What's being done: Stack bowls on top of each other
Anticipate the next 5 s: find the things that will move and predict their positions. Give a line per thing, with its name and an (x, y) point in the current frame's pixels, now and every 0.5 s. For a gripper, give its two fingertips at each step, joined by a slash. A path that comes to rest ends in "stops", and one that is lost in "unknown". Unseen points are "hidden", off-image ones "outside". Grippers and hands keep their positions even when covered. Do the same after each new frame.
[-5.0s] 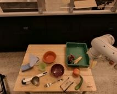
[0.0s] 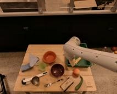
robot's right gripper: (73, 66)/(64, 56) (73, 65)/(64, 56) (71, 64)/(62, 55) (71, 63)/(61, 55) (71, 62)/(61, 55) (70, 61)/(59, 54) (69, 61)/(58, 54) (68, 60)/(58, 54) (71, 64)/(59, 58) (69, 73)/(57, 68) (68, 76)/(56, 71)

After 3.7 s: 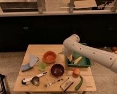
dark purple bowl: (58, 70) (58, 70) (58, 70) (58, 70) (58, 70) (58, 70) (59, 69) (59, 69) (59, 69) stops
robot's right gripper: (70, 61)/(59, 55) (71, 68)/(58, 62) (69, 75)/(56, 70) (68, 76)/(56, 71) (67, 77)/(55, 72) (65, 76)/(58, 73) (66, 77)/(58, 73) (64, 76)/(62, 75) (65, 74)/(64, 73) (66, 72)/(64, 72) (67, 72)/(65, 72)

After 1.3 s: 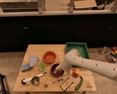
dark purple bowl: (58, 70) (58, 70) (58, 70) (59, 69) (59, 69) (59, 69) (60, 69) (60, 68) (60, 68) stops
robot's right gripper: (68, 76)/(56, 71) (67, 77)/(56, 72) (67, 77)/(57, 73) (66, 77)/(58, 74) (65, 76)/(61, 74) (64, 75)/(64, 74) (65, 73)/(64, 73) (67, 73)/(65, 72) (67, 72)/(65, 71) stops

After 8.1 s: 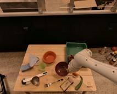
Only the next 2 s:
dark purple bowl: (62, 69) (62, 69) (62, 69) (60, 65) (58, 63)
robot's right gripper: (70, 73)/(68, 72) (71, 74)/(67, 72) (71, 74)/(65, 72) (68, 70)/(67, 70) (64, 66)/(64, 65)

